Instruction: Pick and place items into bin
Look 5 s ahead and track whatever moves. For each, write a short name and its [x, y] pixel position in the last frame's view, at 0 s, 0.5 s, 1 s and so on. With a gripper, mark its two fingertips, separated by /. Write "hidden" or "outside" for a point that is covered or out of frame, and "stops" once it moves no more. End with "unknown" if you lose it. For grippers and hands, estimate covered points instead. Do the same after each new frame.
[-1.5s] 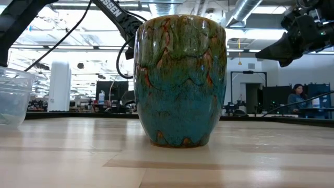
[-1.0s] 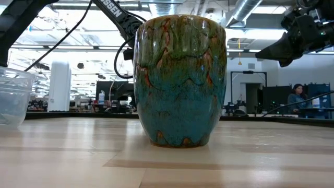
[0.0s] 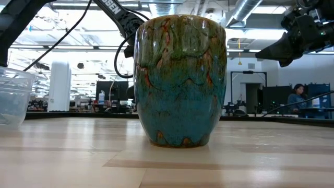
robot's left gripper: [163, 126]/[162, 126] [163, 113]/[163, 113] [191, 71]/[191, 71] [195, 88]/[195, 88] [194, 92]/[194, 91] [187, 88]/[188, 85] [178, 60]/[176, 57] [191, 56]/[191, 53] [196, 59]/[198, 57] [194, 61]/[196, 59] [193, 41]/[193, 41]

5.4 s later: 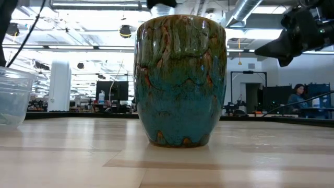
robot's left gripper: [175, 7]/[175, 7] outside outside outside outside [86, 8]/[86, 8] [90, 22]/[90, 22] [93, 52]/[93, 52] stops
robot's right gripper: [255, 53]/[255, 53] outside outside outside outside outside outside [264, 45]/[264, 45] [262, 48]/[262, 48] stops

